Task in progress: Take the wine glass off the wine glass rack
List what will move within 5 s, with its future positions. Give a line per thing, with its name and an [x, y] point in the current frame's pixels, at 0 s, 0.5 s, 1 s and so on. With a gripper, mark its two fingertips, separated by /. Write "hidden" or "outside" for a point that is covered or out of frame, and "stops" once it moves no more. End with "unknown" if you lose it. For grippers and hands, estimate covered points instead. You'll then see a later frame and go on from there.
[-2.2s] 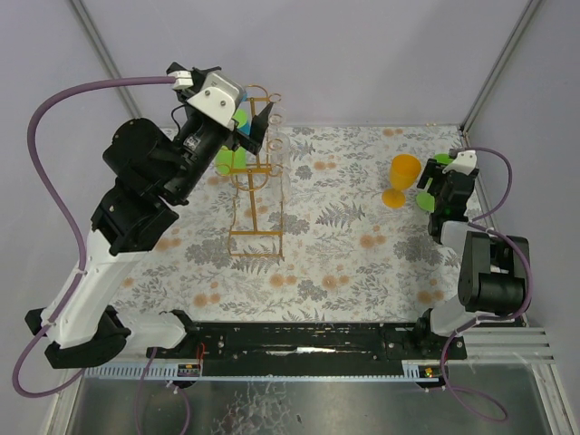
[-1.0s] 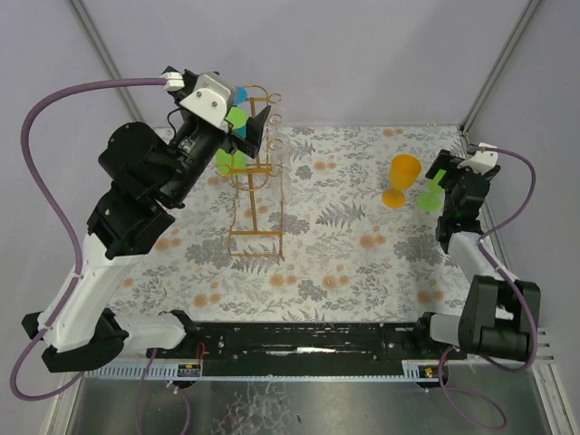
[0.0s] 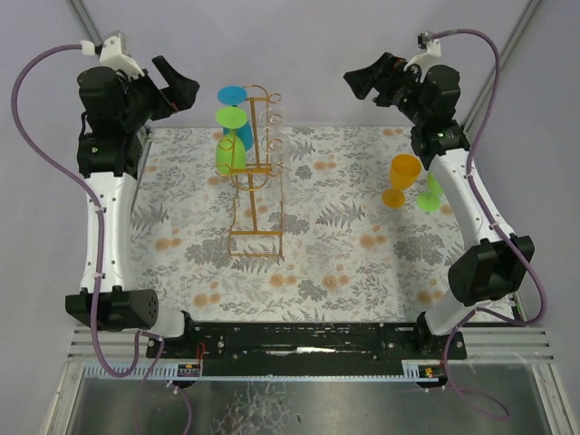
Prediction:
green wine glass: [231, 148] [231, 148] [231, 148] [231, 148] [231, 148] [232, 146] [234, 141] [234, 139] [232, 137] [227, 135] [225, 135]
robot's left gripper: [164, 91]/[196, 82] [194, 111]/[205, 93] [203, 113]/[207, 97] [211, 115]/[214, 100] [218, 119]/[221, 107] [219, 116]/[220, 112] [220, 114]/[220, 114] [217, 113]/[217, 112] [213, 111]/[213, 111] [208, 110]/[208, 110] [205, 110]/[205, 109]
robot's right gripper: [348, 74]/[372, 78] [340, 99]/[364, 100] [341, 105]/[366, 106] [341, 106]/[366, 107] [341, 109]/[366, 109] [342, 111]/[367, 112] [343, 112]/[368, 112] stops

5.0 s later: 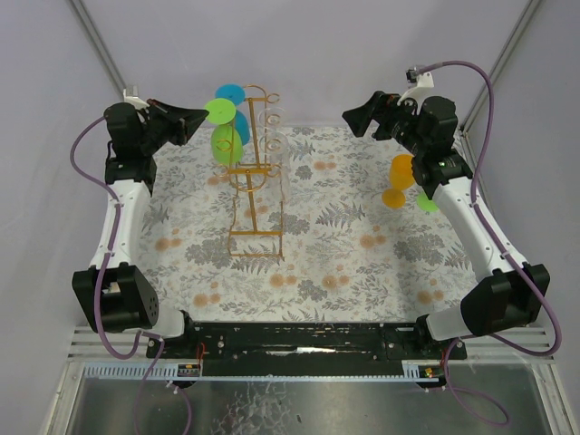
green wine glass: [225, 135] [217, 133] [200, 119] [236, 99] [278, 126] [311, 156] [346, 180] [366, 193] [371, 197] [384, 184] [406, 159]
robot's left gripper: [204, 110]/[204, 109] [203, 110]/[203, 110] [172, 102]/[172, 101] [230, 104]/[230, 105] [289, 153]/[289, 154] [319, 200]/[319, 201] [344, 230]/[343, 230] [355, 241]/[354, 242] [360, 246]/[359, 247] [364, 246]/[359, 251] [377, 201]/[369, 225]
robot's right gripper: [345, 113]/[371, 112] [346, 114]/[372, 113] [351, 116]/[378, 115] [387, 105]/[416, 111] [407, 113]/[436, 121] [403, 130]/[430, 138] [391, 159]/[414, 162] [381, 182]/[399, 182] [369, 187]/[386, 186] [368, 192]/[384, 191] [399, 149]/[427, 150]

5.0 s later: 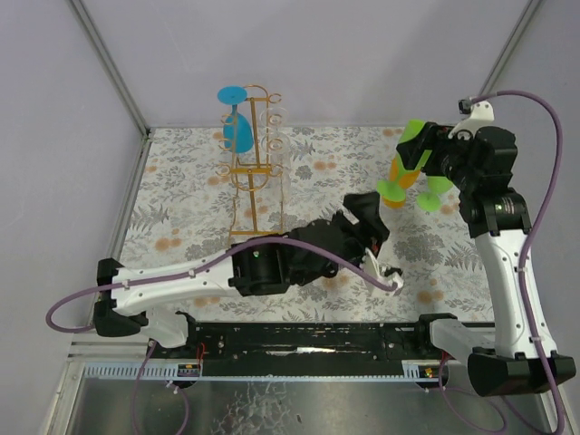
green wine glass: [408, 157] [388, 159] [368, 162] [357, 165] [358, 170] [359, 175] stops
robot's left gripper: [378, 196]/[371, 221] [315, 90]/[346, 137] [224, 65]/[275, 95] [213, 82]/[261, 105] [216, 84]/[264, 106] [218, 86]/[265, 107] [217, 88]/[263, 109] [208, 82]/[254, 94] [186, 77]/[213, 62] [206, 90]/[215, 66] [205, 94]/[211, 69]
robot's right gripper: [400, 146]/[427, 148] [377, 127]/[403, 127] [348, 136]/[374, 131] [348, 166]/[373, 161] [348, 171]/[373, 168] [347, 170]/[376, 167] [351, 160]/[382, 158] [361, 131]/[397, 128] [361, 139]/[397, 134] [359, 145]/[394, 139] [359, 145]/[394, 140]

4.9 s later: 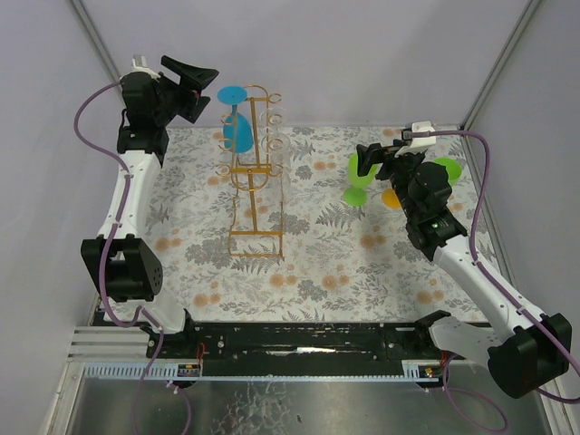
blue wine glass: [237, 123] [237, 123] [237, 123] [237, 123] [237, 123] [237, 122] [233, 122] [227, 119] [225, 119] [224, 118] [214, 117]
robot's left gripper: [205, 94]/[212, 69] [210, 97]/[216, 73] [215, 98]/[220, 79] [216, 93]/[219, 83] [217, 93]/[219, 87] [218, 93]/[218, 90] [218, 92]/[218, 91] [210, 89]/[210, 88] [206, 88]/[206, 88] stops

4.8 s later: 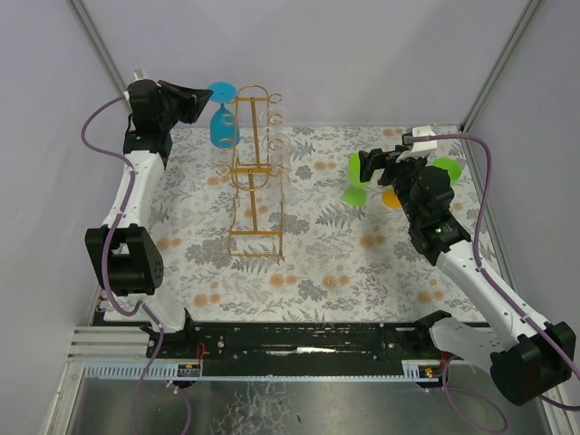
blue wine glass: [224, 119] [203, 116] [224, 74] [283, 122] [318, 153] [335, 172] [351, 188] [358, 189] stops
robot's left gripper: [205, 89]/[205, 88] [184, 88]/[184, 88] [205, 55]/[205, 54] [293, 121]/[294, 121] [326, 189]/[327, 190] [341, 217]/[341, 218] [349, 239]/[349, 240] [354, 236]/[354, 237] stops
robot's right gripper: [361, 151]/[396, 146] [365, 152]/[400, 146] [375, 147]/[412, 142] [395, 135]/[436, 136] [406, 126]/[448, 130] [399, 131]/[440, 135] [371, 157]/[406, 156] [356, 183]/[385, 178] [339, 186]/[365, 182] [341, 182]/[368, 177] [345, 177]/[374, 172]

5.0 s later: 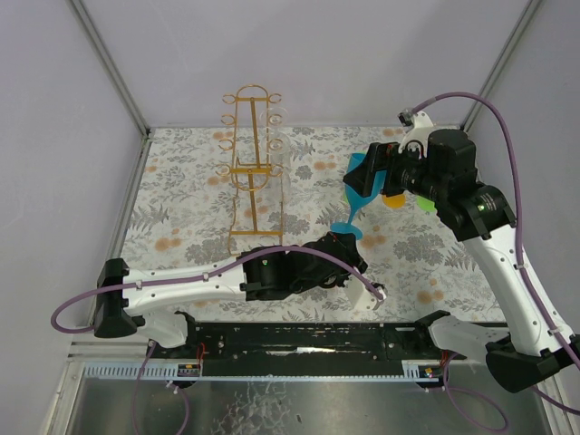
blue wine glass: [360, 188] [360, 188] [397, 186] hidden hidden hidden [439, 217] stops
robot's left gripper: [354, 239]/[354, 240] [355, 237]/[353, 241] [360, 224]/[348, 249] [366, 163]/[372, 207] [328, 103]/[359, 148] [306, 98]/[342, 140] [298, 103]/[333, 144] [295, 104]/[330, 144] [265, 67]/[307, 99] [188, 59]/[227, 59] [191, 89]/[222, 79]
robot's right gripper: [345, 177]/[374, 172] [347, 177]/[371, 172] [373, 170]/[404, 166] [411, 199]/[442, 200] [435, 198]/[463, 209] [437, 208]/[464, 220] [433, 203]/[463, 217] [438, 197]/[470, 212] [461, 148]/[495, 168] [379, 99]/[402, 109] [333, 119]/[341, 133]

